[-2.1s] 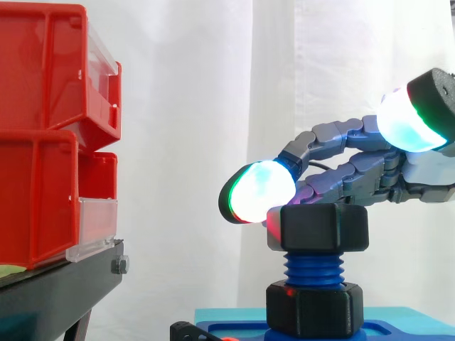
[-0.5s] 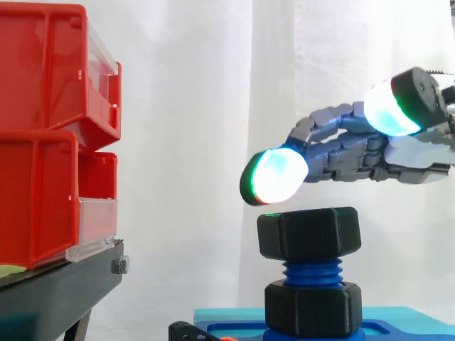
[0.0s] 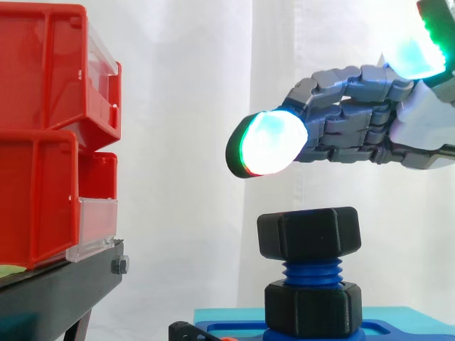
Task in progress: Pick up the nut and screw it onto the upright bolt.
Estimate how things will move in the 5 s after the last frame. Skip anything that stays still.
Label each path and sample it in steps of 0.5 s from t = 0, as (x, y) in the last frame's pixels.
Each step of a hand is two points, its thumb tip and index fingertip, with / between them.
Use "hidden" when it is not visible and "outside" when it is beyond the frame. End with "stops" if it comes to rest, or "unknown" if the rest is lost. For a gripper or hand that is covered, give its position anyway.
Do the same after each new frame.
robot hand with glowing fingertips: (391, 30)/(251, 158) (404, 3)/(243, 131) (380, 39)/(231, 173) (356, 75)/(219, 214) (341, 97)/(217, 229) (341, 131)/(242, 248) (343, 135)/(245, 242) (346, 91)/(234, 223) (350, 73)/(228, 215) (352, 92)/(242, 223) (352, 112)/(285, 229)

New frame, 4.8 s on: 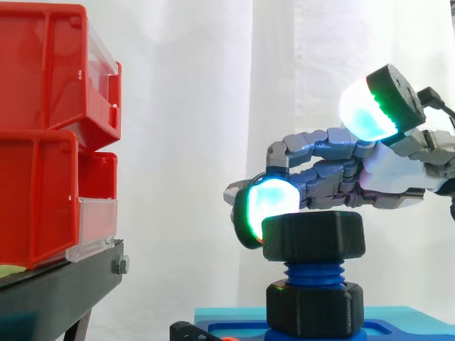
robot hand with glowing fingertips: (350, 104)/(263, 227) (353, 125)/(318, 232) (349, 99)/(311, 209) (349, 62)/(223, 156) (336, 107)/(206, 203) (337, 128)/(233, 224) (343, 138)/(270, 234) (349, 148)/(307, 244) (348, 145)/(289, 229) (341, 99)/(220, 177) (345, 90)/(213, 184)

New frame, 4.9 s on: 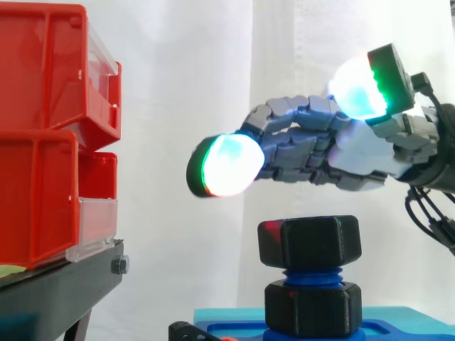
robot hand with glowing fingertips: (344, 85)/(214, 176) (350, 112)/(211, 216) (350, 122)/(214, 227) (349, 132)/(231, 231) (351, 141)/(253, 231) (352, 142)/(266, 230) (355, 140)/(270, 224) (357, 126)/(235, 203) (358, 131)/(224, 213) (357, 141)/(231, 227) (359, 156)/(263, 232)

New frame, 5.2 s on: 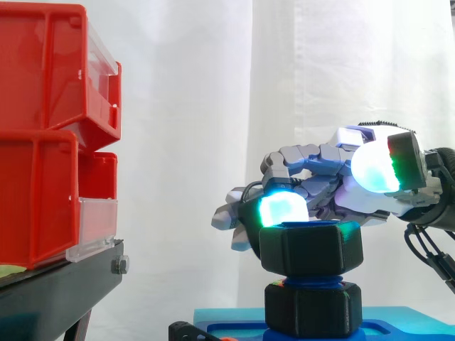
robot hand with glowing fingertips: (360, 164)/(281, 233) (357, 147)/(252, 216) (353, 131)/(224, 198) (359, 136)/(226, 218) (359, 144)/(239, 227) (359, 154)/(271, 232) (357, 164)/(282, 240) (356, 150)/(246, 217) (361, 147)/(229, 212) (369, 159)/(237, 234) (363, 156)/(268, 236)

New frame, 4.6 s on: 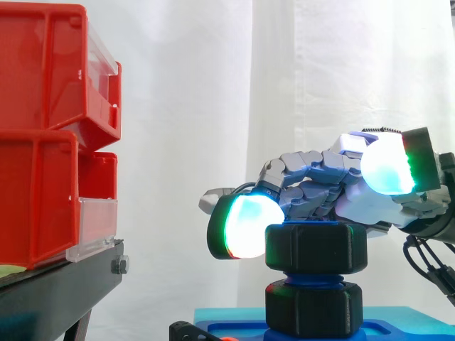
black hex nut: (316, 249) (315, 251) (313, 254) (311, 256) stops
robot hand with glowing fingertips: (370, 162)/(238, 238) (362, 155)/(276, 236) (356, 151)/(286, 231) (355, 146)/(239, 206) (356, 136)/(215, 200) (359, 144)/(218, 222) (360, 160)/(226, 239) (358, 171)/(257, 248) (355, 177)/(291, 253) (353, 172)/(299, 244) (348, 147)/(248, 220)

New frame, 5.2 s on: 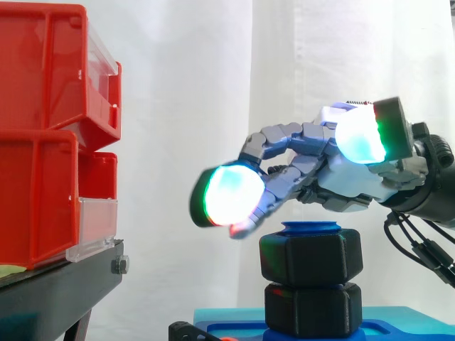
robot hand with glowing fingertips: (346, 132)/(217, 207) (362, 116)/(214, 206) (366, 119)/(213, 212) (364, 131)/(216, 221) (365, 139)/(223, 229) (365, 162)/(240, 244) (366, 179)/(273, 254) (366, 186)/(299, 261) (364, 160)/(273, 245) (363, 123)/(222, 191) (368, 124)/(223, 195)

